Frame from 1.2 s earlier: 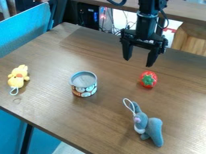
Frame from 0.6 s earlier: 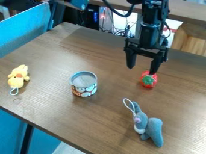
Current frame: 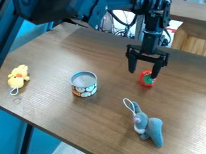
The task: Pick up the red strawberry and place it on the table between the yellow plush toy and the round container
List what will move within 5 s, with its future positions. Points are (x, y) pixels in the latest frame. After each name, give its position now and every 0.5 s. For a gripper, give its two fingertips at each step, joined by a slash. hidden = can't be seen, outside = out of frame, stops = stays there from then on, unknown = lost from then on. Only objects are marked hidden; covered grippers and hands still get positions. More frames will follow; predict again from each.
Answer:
red strawberry: (148, 79) (147, 78) (147, 77) (140, 71) (128, 61) (117, 51) (87, 45) (63, 44) (63, 61) (64, 65) (63, 65)
black robot gripper: (132, 73)/(153, 79) (134, 78)/(155, 82) (136, 81)/(157, 83) (129, 74)/(150, 75) (118, 63)/(138, 67) (107, 53)/(126, 59) (78, 46)/(96, 52) (54, 46)/(72, 50) (54, 62)/(72, 66) (54, 64)/(74, 67) (66, 47)/(87, 52)

